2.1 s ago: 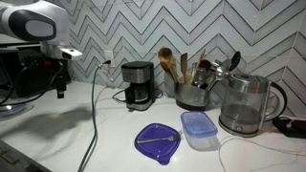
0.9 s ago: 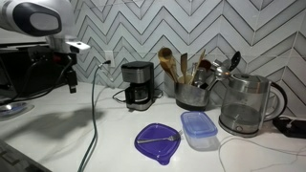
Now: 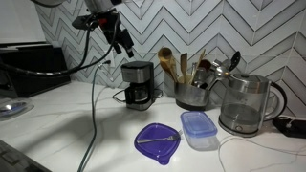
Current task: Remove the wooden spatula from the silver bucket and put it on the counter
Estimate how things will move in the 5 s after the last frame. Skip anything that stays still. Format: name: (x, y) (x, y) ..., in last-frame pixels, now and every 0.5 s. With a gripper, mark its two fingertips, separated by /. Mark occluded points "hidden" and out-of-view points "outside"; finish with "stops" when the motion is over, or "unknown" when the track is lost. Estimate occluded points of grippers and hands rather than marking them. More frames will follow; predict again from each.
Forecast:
flat wooden spatula: (185, 76) (185, 76) (185, 76) (185, 76) (185, 76) (185, 76) (185, 76) (185, 76) (185, 76) (185, 76) (185, 67)
gripper: (131, 58)/(120, 55) (131, 58)/(119, 55) (133, 57)/(122, 54) (152, 55)/(138, 52) (169, 52)/(153, 50) (182, 54)/(165, 52) (187, 57)/(169, 56) (185, 58)/(177, 57) (185, 58)/(180, 58) (184, 57)/(183, 57) (184, 48)/(183, 48)

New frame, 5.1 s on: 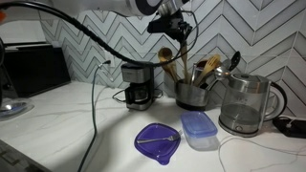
flat wooden spatula: (185, 65) (184, 58) (183, 50) (182, 42) (176, 45) (170, 54) (150, 71) (133, 83) (130, 87) (122, 100) (115, 113)
gripper: (184, 46)/(183, 46) (183, 38)/(182, 38) (181, 27)/(180, 28) (178, 14)/(177, 14) (171, 13)/(170, 14) (161, 19)/(160, 19) (139, 37)/(139, 38) (125, 49)/(125, 49) (125, 51)/(125, 52) (113, 62)/(113, 63) (104, 72)/(104, 73)

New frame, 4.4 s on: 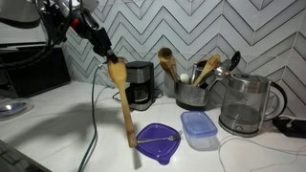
flat wooden spatula: (123, 97) (116, 111) (109, 124) (107, 136) (107, 136) (102, 133) (106, 132) (111, 134) (116, 137) (116, 137) (117, 139)
gripper: (116, 60)/(116, 61) (105, 69)/(105, 70) (103, 86)/(103, 87) (103, 101)/(103, 101) (103, 100)/(103, 101) (96, 98)/(96, 99) (104, 99)/(104, 100) (106, 106)/(106, 107) (109, 109)/(109, 109) (110, 106)/(110, 113) (111, 105)/(111, 116)

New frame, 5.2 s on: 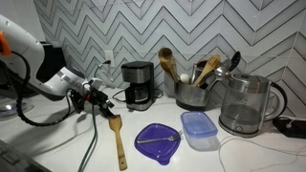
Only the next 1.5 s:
gripper: (113, 107)/(113, 116) (113, 106)/(114, 113) (107, 89)/(107, 96) (102, 70)/(98, 80)

